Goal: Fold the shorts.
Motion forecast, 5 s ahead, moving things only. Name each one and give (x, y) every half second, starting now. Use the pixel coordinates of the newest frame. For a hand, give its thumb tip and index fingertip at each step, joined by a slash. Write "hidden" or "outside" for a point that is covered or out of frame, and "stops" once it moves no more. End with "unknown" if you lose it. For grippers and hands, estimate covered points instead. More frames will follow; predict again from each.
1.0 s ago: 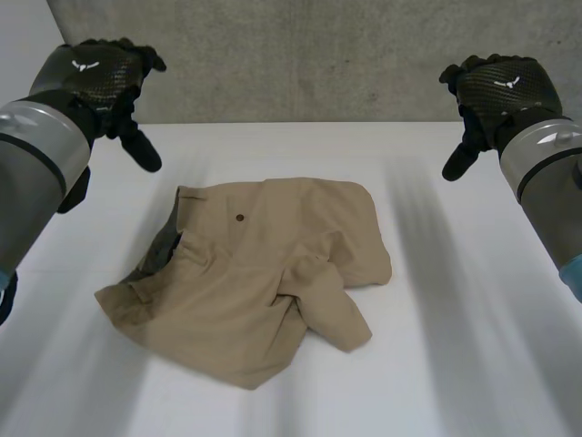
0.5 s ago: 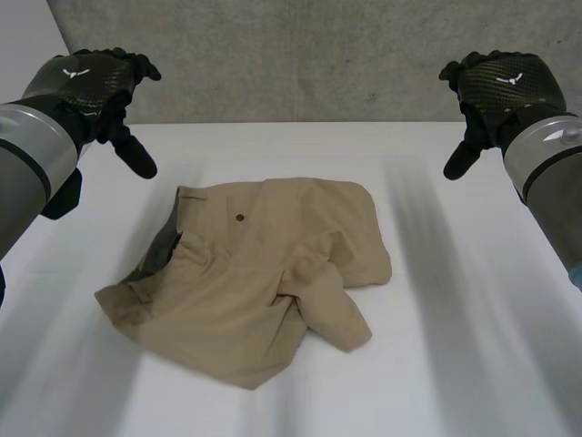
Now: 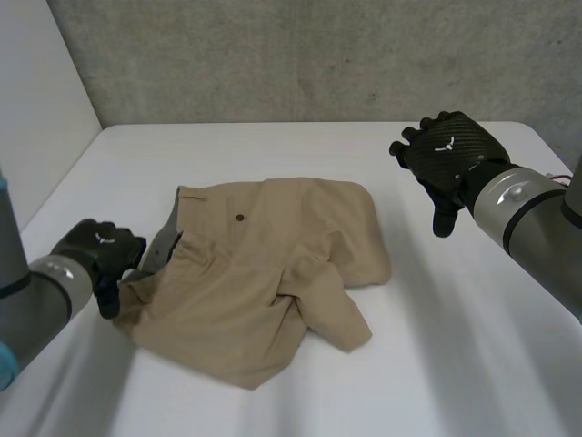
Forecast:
khaki shorts: (254, 275) (254, 273) (241, 262) (153, 228) (264, 268) (264, 268) (257, 262) (266, 218) (293, 142) (289, 74) (301, 179)
left robot hand: (110, 313)/(142, 247) (109, 300)/(131, 253) (87, 252)/(98, 228) (277, 146)/(294, 98) (276, 231)/(306, 144) (224, 240)/(249, 186) (210, 245)/(231, 212) (184, 171)/(201, 142) (176, 157)/(188, 130) outside outside
right robot hand: (442, 233)/(394, 151) (439, 240)/(391, 160) (436, 246)/(389, 168) (448, 233)/(406, 150) (447, 237)/(404, 157) (405, 332)/(372, 260) (399, 308)/(379, 267) (429, 189)/(408, 162) (436, 169)/(409, 137) outside outside

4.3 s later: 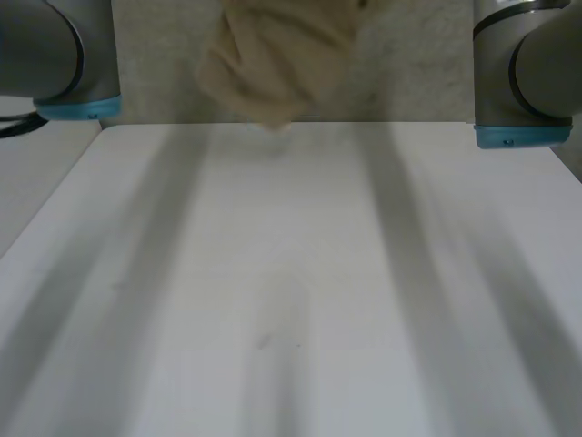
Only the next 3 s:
khaki shorts: (284, 32) (296, 137) (308, 243) (322, 314) (337, 259) (341, 254) (338, 253)
left robot hand: outside outside outside (194, 377)/(212, 349) (244, 210)/(258, 176) (254, 211)/(272, 140) (239, 249)/(263, 173)
right robot hand: outside outside outside (482, 377)/(438, 338) (460, 248)/(442, 206) (454, 246)/(444, 182) (467, 295)/(454, 264)

